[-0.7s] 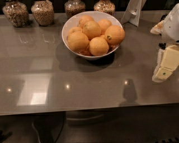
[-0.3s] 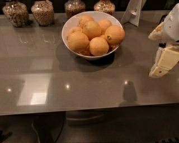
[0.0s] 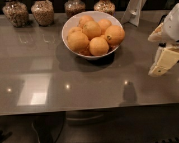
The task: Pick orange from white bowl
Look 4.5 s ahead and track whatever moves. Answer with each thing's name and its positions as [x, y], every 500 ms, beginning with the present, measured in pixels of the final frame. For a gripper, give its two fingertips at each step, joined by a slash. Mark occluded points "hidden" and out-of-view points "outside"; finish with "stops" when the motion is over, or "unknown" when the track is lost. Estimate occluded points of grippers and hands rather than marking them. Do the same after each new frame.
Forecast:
robot gripper: [149, 75]/[148, 40] [148, 74]/[149, 29] [141, 65]/[142, 30] [130, 53]/[132, 33] [122, 48]/[124, 31] [117, 47]/[120, 24] [112, 45]/[116, 22] [111, 46]/[114, 24] [110, 46]/[113, 24] [110, 45]/[112, 24]

